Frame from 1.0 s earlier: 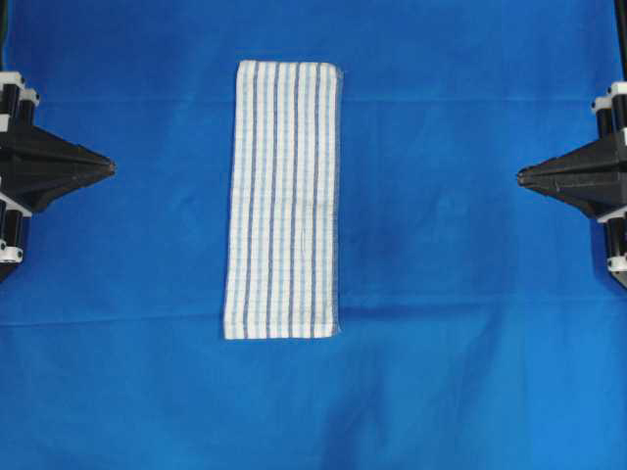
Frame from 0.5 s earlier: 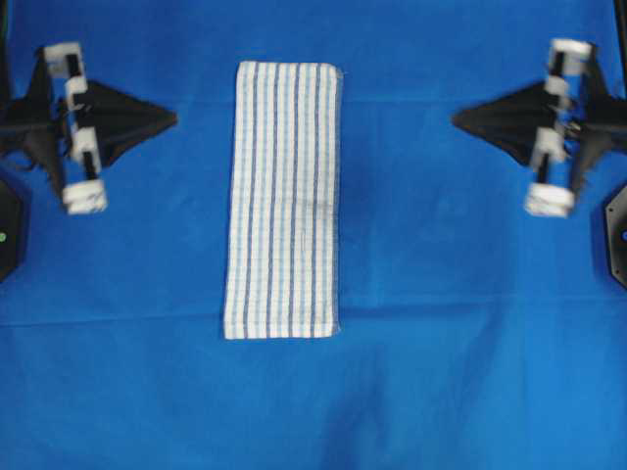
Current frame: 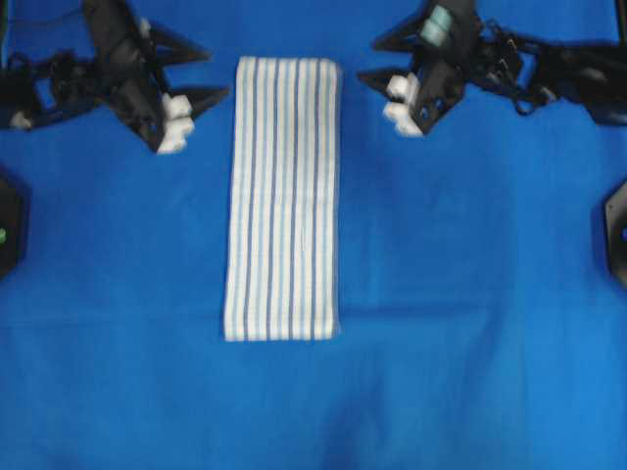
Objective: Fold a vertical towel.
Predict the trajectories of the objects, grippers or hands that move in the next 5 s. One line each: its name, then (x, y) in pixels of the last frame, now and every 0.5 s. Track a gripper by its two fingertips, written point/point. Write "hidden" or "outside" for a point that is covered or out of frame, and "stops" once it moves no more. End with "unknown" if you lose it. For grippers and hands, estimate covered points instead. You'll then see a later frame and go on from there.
blue-striped white towel: (284, 201) (284, 201) (284, 199) (286, 189) (288, 180) (290, 162) (291, 143) (290, 175) (289, 209) (288, 217) (288, 217)
robot's left gripper: (210, 55)/(231, 98) (228, 47)/(257, 90) (241, 49)/(265, 84) (252, 66)/(257, 73) (254, 43)/(260, 50) (254, 11)/(260, 19) (247, 11)/(253, 19) (243, 84)/(246, 94) (244, 195)/(244, 206) (243, 246)/(242, 256) (243, 254)/(242, 265)
robot's right gripper: (355, 88)/(379, 40) (334, 92)/(357, 49) (328, 86)/(350, 48) (329, 78)/(339, 58) (338, 63)/(348, 43) (340, 33)/(351, 13) (341, 16)/outside (340, 84)/(348, 58) (347, 192)/(350, 166) (345, 249)/(347, 224) (340, 255)/(343, 230)

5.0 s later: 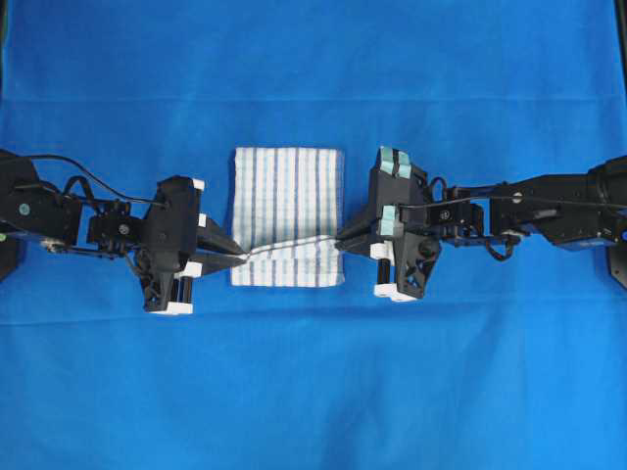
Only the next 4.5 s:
robot's left gripper: (243, 254)/(242, 265) (242, 238)/(238, 283) (236, 231)/(230, 279) (167, 191)/(158, 248) (82, 163)/(76, 221) (76, 169)/(70, 224) stops
robot's right gripper: (340, 255)/(343, 230) (334, 271)/(338, 223) (342, 283)/(343, 221) (411, 241)/(409, 168) (537, 207)/(536, 132) (546, 213)/(547, 147) stops

